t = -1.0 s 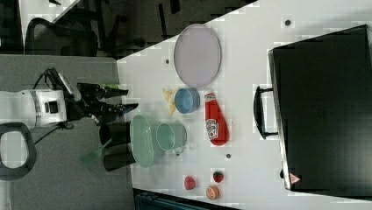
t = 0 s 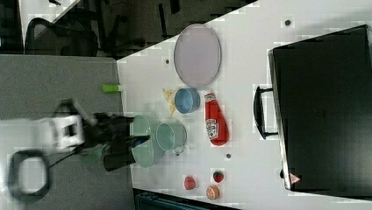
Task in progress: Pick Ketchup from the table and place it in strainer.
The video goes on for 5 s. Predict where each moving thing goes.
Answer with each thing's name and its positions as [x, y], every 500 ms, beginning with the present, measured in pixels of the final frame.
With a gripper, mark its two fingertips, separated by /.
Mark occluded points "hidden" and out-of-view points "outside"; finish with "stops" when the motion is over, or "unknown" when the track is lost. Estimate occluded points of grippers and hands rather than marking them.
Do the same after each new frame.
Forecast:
red ketchup bottle: [216, 121] [216, 121] [216, 121] [216, 121] [215, 121] [203, 122] [179, 124] [137, 126] [121, 132] [133, 141] [146, 143]
black robot gripper: [138, 119]/[150, 137] [166, 117]/[176, 130] [195, 116]/[202, 122] [212, 117]/[219, 120] [220, 120]/[226, 123] [208, 122]/[214, 125] [184, 124]/[190, 127] [143, 128]/[147, 130] [127, 134]/[131, 135] [139, 143]/[142, 145] [145, 144]/[148, 146]

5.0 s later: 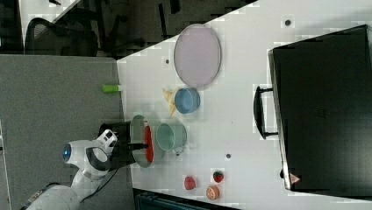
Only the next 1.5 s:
black robot gripper: [145, 144]/[149, 146] [130, 139]/[136, 142] [129, 126]/[138, 136] [138, 107]/[152, 128]

